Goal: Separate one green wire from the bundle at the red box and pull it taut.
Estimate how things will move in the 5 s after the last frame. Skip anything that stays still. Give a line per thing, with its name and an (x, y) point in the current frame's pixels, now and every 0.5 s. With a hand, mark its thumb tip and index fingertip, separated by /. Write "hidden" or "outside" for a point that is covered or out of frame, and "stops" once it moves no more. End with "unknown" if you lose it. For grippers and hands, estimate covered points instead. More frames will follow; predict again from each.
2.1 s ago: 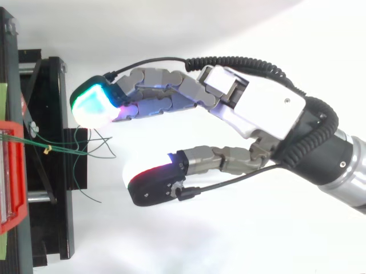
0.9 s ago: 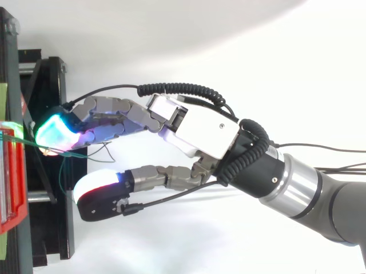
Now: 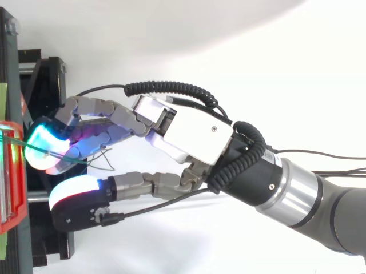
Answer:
green wire: (62, 157) (66, 159) (70, 159) (74, 155) (79, 146) (83, 141) (86, 134) (95, 132) (96, 133) stops
green wire bundle: (58, 158) (62, 160) (66, 163) (70, 161) (75, 154) (81, 149) (78, 141) (90, 138) (87, 143) (85, 147) (83, 150)
robot hand: (50, 203)/(36, 167) (55, 187)/(47, 172) (56, 184)/(54, 178) (55, 177)/(58, 177) (52, 167)/(60, 167) (50, 160)/(61, 161) (47, 143)/(63, 154) (53, 145)/(71, 150) (58, 151)/(73, 152) (62, 158)/(75, 154) (66, 158)/(78, 155)

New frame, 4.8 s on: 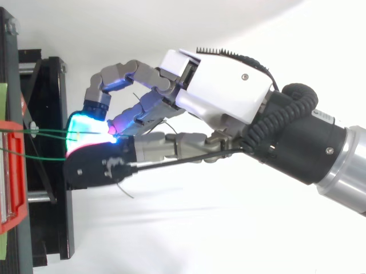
green wire: (98, 133) (101, 132) (103, 132) (103, 136) (105, 133) (108, 133) (113, 130) (114, 130) (115, 137) (117, 147) (119, 156)
green wire bundle: (83, 150) (83, 150) (83, 152) (82, 158) (81, 156) (83, 154) (66, 158) (68, 159) (69, 159) (67, 160) (66, 161)
robot hand: (65, 162)/(77, 155) (66, 153)/(79, 154) (70, 149)/(83, 153) (81, 158)/(90, 155) (82, 140)/(95, 151) (85, 134)/(100, 147) (89, 138)/(102, 141) (93, 138)/(106, 137) (102, 144)/(115, 144) (110, 153)/(125, 154) (119, 161)/(135, 165)

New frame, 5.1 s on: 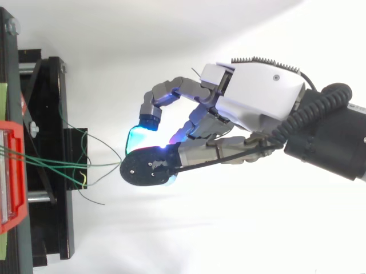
green wire: (120, 158) (117, 162) (119, 159) (121, 157) (121, 163) (121, 169) (120, 175) stops
green wire bundle: (66, 162) (62, 165) (65, 167) (65, 163) (66, 166) (66, 167) (65, 171) stops
robot hand: (121, 163)/(137, 167) (118, 165)/(132, 171) (131, 159)/(139, 166) (139, 158)/(142, 164) (139, 166)/(142, 171) (138, 174)/(142, 178) (138, 182)/(142, 184) stops

